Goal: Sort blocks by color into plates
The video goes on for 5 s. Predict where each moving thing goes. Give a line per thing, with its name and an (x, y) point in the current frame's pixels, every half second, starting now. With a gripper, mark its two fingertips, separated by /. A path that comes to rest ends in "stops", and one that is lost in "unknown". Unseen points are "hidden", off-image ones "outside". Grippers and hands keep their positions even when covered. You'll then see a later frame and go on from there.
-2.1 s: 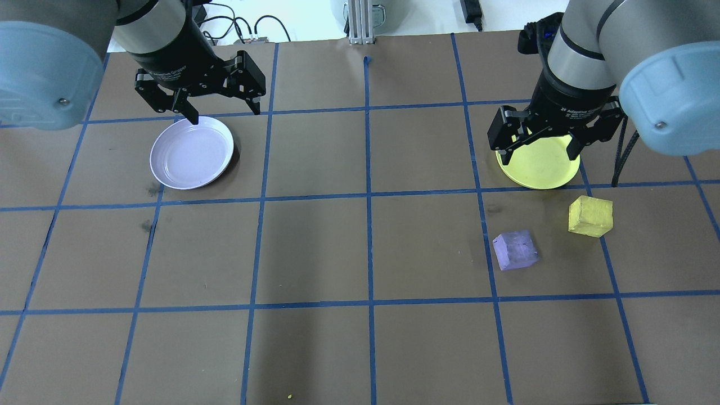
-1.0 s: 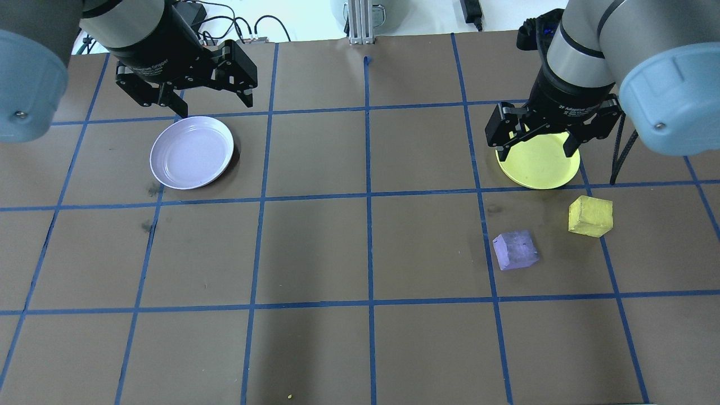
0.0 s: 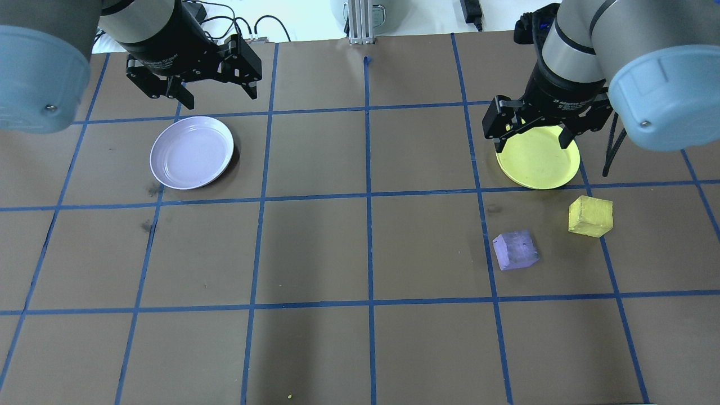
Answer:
robot's left gripper: (194, 103)/(252, 94) (196, 102)/(253, 93) (196, 101)/(253, 92) (196, 101)/(253, 92) (196, 101)/(254, 92) (196, 101)/(253, 92) (196, 101)/(253, 92) (188, 105)/(247, 98) (177, 116)/(237, 112) stops

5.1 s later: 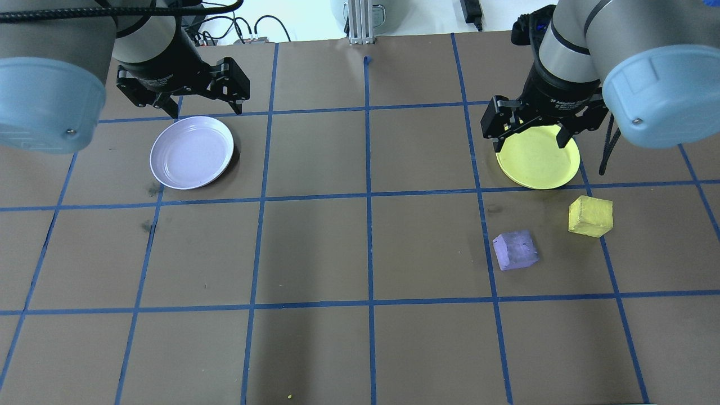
robot's left gripper: (178, 112)/(237, 109) (184, 107)/(241, 105) (189, 101)/(245, 99) stops

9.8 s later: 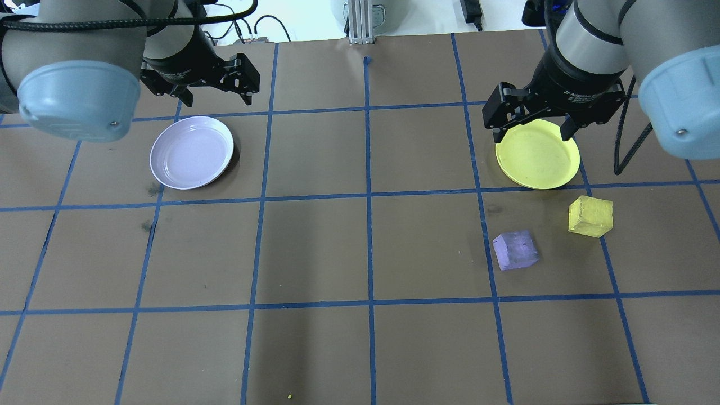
yellow foam block: (591, 216) (591, 216) (591, 216) (591, 216) (591, 216) (591, 216) (591, 216) (591, 216) (591, 216) (594, 198) (594, 162)
robot's right gripper: (498, 138)/(561, 136) (498, 138)/(561, 137) (499, 138)/(562, 137) (539, 132)/(601, 135) (581, 157)/(641, 164) (590, 182)/(646, 189) (579, 192)/(629, 200) (577, 208)/(625, 213) (592, 221)/(595, 222) (597, 211)/(597, 211) (597, 161)/(597, 161)

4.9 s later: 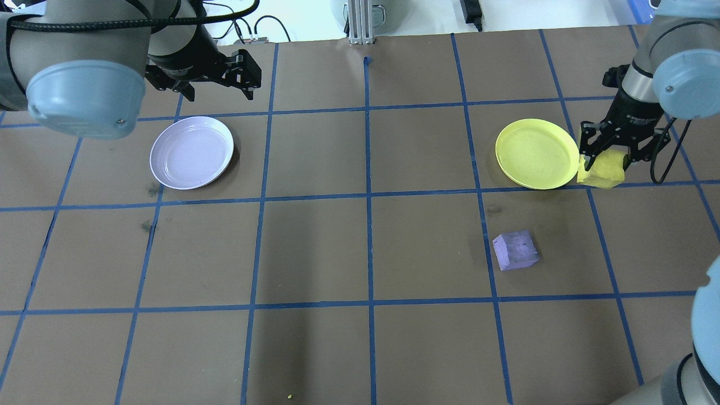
yellow foam block: (601, 168) (571, 142) (551, 134) (549, 140) (542, 140) hidden hidden hidden hidden hidden hidden
purple foam block: (515, 250) (515, 250) (515, 250) (515, 250) (515, 250) (515, 250) (515, 250) (515, 250) (515, 250) (515, 250) (513, 230)
robot's left gripper: (195, 96)/(250, 95) (194, 96)/(248, 95) (203, 103)/(255, 102) (213, 119)/(260, 118) (202, 124)/(248, 122) (182, 117)/(232, 114) (170, 119)/(223, 114) (149, 126)/(207, 120) (140, 132)/(200, 126) (132, 130)/(194, 125) (131, 129)/(193, 123)
robot's right gripper: (604, 172)/(604, 172) (569, 139)/(569, 139) (535, 136)/(576, 135) (537, 138)/(579, 137) (535, 146)/(581, 143) (490, 207)/(534, 201) (489, 240)/(532, 233) (499, 243)/(542, 235) (500, 255)/(540, 247) (517, 261)/(517, 261) (520, 241)/(520, 241)

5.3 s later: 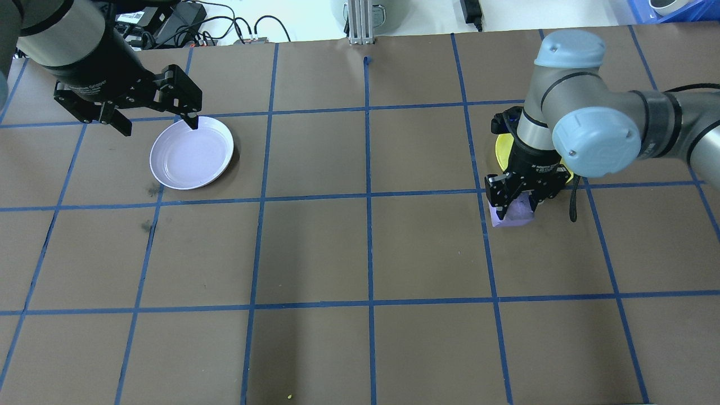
purple foam block: (511, 208) (444, 200) (356, 189) (315, 202) (321, 214) stops
robot's left gripper: (131, 129)/(193, 124) (130, 127)/(193, 122) (129, 127)/(191, 122) (105, 127)/(167, 124) (102, 128)/(164, 124) (104, 127)/(165, 123) (144, 120)/(200, 113) (232, 125)/(282, 120) (267, 147)/(314, 145) (280, 180)/(324, 179) (287, 194)/(328, 193)
robot's right gripper: (514, 216)/(514, 216) (440, 197)/(440, 197) (334, 196)/(334, 196) (293, 211)/(333, 215) (297, 211)/(341, 214) (319, 199)/(367, 196) (420, 163)/(471, 153) (480, 153)/(535, 142) (491, 145)/(549, 135) (496, 145)/(555, 135) (495, 153)/(553, 143)

